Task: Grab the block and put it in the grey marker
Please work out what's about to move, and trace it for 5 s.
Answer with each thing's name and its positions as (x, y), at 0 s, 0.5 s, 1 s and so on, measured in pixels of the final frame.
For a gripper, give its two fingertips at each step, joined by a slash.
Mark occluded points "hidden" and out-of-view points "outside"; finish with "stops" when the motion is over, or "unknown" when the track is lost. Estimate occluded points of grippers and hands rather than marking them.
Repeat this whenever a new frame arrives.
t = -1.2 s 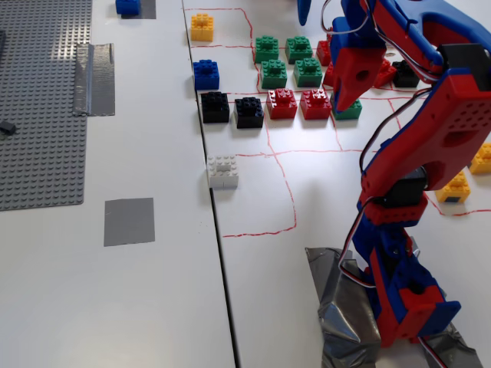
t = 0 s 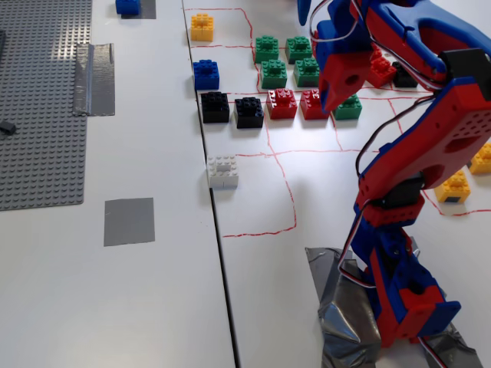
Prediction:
black block: (249, 113) (249, 113) (249, 113) (249, 113) (249, 113) (248, 117) (236, 102) (196, 103) (140, 153) (137, 178) (134, 203)
red and blue gripper: (325, 112)/(321, 87) (297, 115)/(293, 89) (276, 121)/(270, 93) (265, 128)/(257, 97) (258, 130)/(250, 99) (259, 131)/(249, 107) (251, 114)/(237, 91) (216, 110)/(190, 89) (164, 156)/(125, 143) (160, 181)/(123, 168) (156, 205)/(120, 193)

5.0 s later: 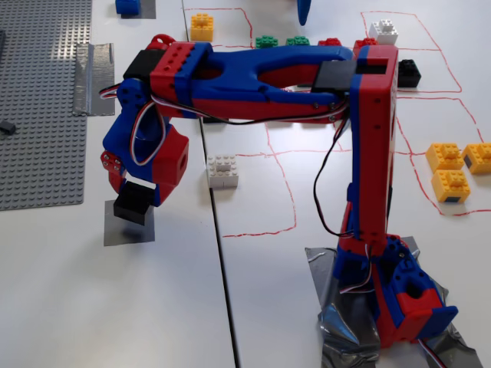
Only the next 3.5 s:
black block: (134, 203) (133, 213) stops
red and blue gripper: (156, 205)/(120, 193) (154, 216)/(118, 201) (156, 223)/(101, 200) (158, 168)/(125, 153) (223, 104)/(205, 91) (300, 53)/(292, 39) (343, 58)/(339, 42) (355, 73)/(351, 54)

